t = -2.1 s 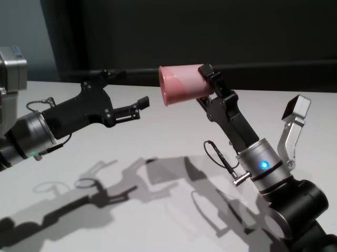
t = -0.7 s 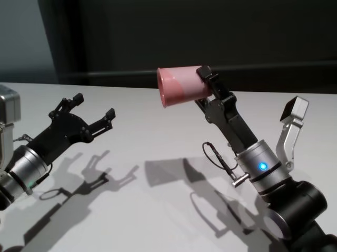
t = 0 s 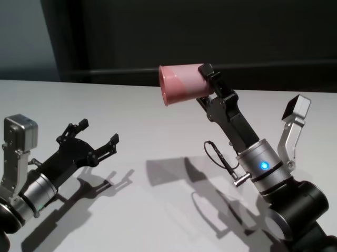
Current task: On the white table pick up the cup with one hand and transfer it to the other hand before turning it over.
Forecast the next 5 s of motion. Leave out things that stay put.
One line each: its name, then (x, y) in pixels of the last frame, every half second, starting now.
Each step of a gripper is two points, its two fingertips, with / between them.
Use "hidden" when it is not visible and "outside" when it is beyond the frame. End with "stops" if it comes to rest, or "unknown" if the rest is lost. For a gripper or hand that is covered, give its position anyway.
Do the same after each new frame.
pink plastic cup: (186, 83) (186, 84) (184, 84) (184, 84) (191, 87) (211, 86) (222, 83) (208, 91) (193, 115) (187, 135) (188, 144)
robot's left gripper: (87, 121)/(115, 134) (90, 126)/(117, 140) stops
robot's right gripper: (201, 67)/(193, 81) (201, 67)/(193, 81) (201, 67)/(193, 81) (202, 67)/(194, 82) (207, 69)/(203, 84) (223, 68)/(224, 82) (226, 65)/(235, 77) (205, 76)/(221, 82) (185, 101)/(205, 102) (177, 122)/(198, 120) (174, 132)/(196, 128)

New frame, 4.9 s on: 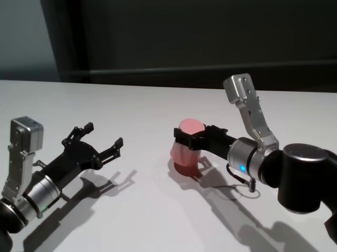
pink plastic cup: (188, 143) (186, 149) (187, 154) stops
robot's right gripper: (175, 131)/(196, 127) (173, 138)/(194, 133) (173, 142)/(194, 137) (174, 142)/(195, 138) (172, 142)/(196, 138) (170, 143)/(198, 137) (173, 137)/(201, 132) (184, 115)/(213, 110) (210, 93)/(240, 91) (235, 100)/(265, 100) (242, 119)/(271, 119)

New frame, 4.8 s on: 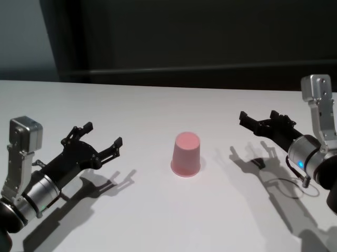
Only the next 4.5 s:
robot's right gripper: (241, 112)/(270, 113) (242, 123)/(270, 123) stops

